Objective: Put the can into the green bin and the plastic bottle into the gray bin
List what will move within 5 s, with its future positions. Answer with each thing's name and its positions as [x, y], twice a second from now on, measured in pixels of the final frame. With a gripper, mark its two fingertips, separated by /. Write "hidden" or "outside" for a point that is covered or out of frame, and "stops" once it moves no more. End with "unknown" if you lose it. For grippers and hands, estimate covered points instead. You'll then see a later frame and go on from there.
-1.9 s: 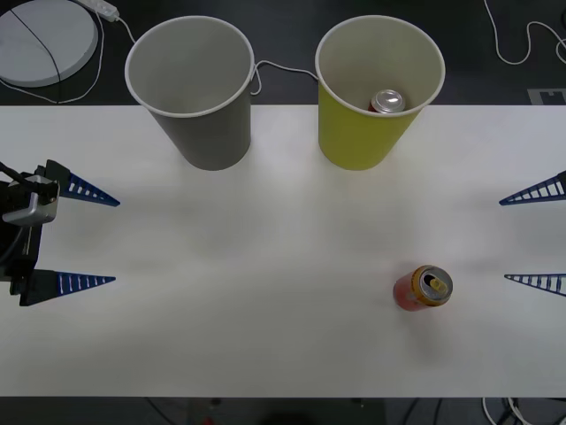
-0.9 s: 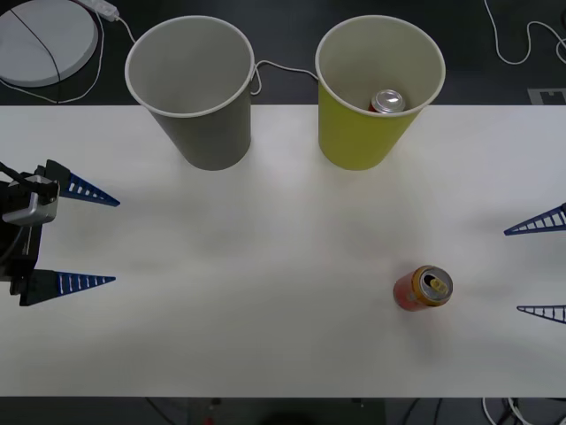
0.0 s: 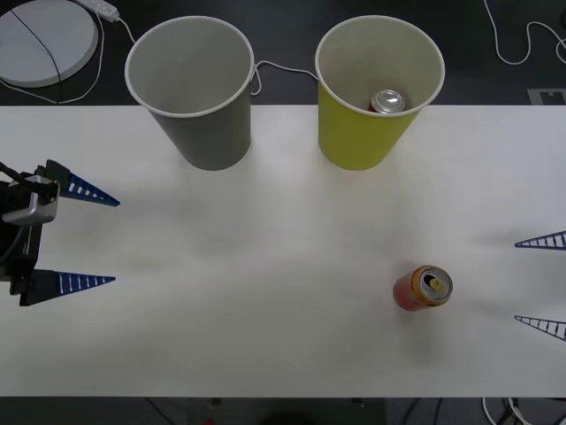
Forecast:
red and gold Coca-Cola can: [423, 288] [423, 288] [423, 288] [423, 288] [423, 288] [423, 289] [422, 291] [431, 290] [458, 288] [477, 274] [496, 251]
robot's right gripper: [526, 323]/[525, 256] [502, 329]/[507, 267] [465, 333]/[476, 277] [442, 333]/[455, 278] [420, 330]/[433, 275] [406, 324]/[420, 270] [409, 307]/[414, 288] [418, 302]/[420, 289] [446, 301]/[447, 286] [462, 284]/[464, 270] [479, 267]/[483, 254]

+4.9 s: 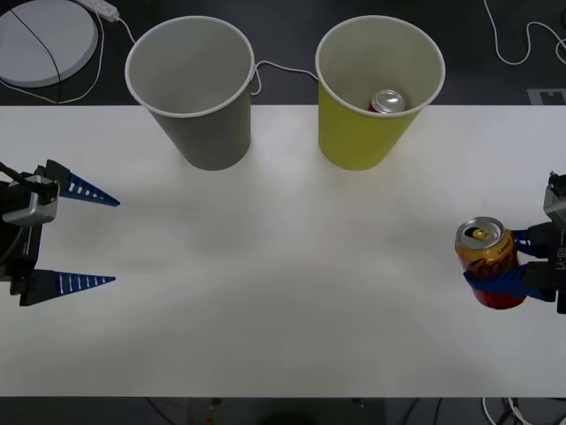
red and gold Coca-Cola can: [491, 263] [511, 219] [522, 165] [496, 94] [457, 54] [434, 45] [411, 35] [385, 70] [360, 113] [356, 119] [356, 119]
robot's right gripper: [473, 271]/[477, 257] [496, 241]/[503, 230] [505, 164]/[512, 153] [477, 103]/[485, 93] [437, 62]/[446, 53] [403, 49]/[413, 40] [397, 47]/[414, 30] [397, 53]/[435, 12] [438, 49]/[470, 7] [493, 91]/[505, 33] [524, 152]/[526, 81]

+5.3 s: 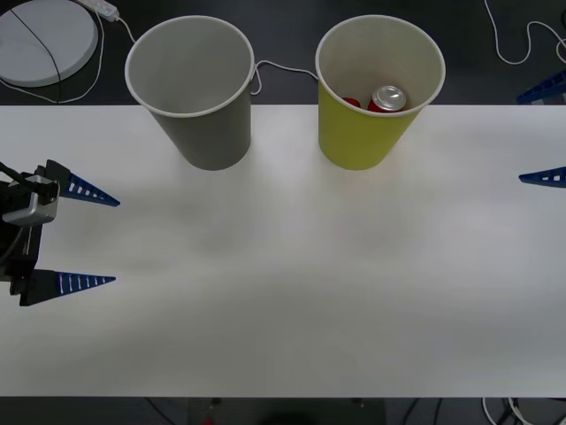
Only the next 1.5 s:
robot's right gripper: [532, 181]/[531, 109] [543, 227]/[537, 153] [544, 258]/[536, 186] [521, 274]/[518, 204]

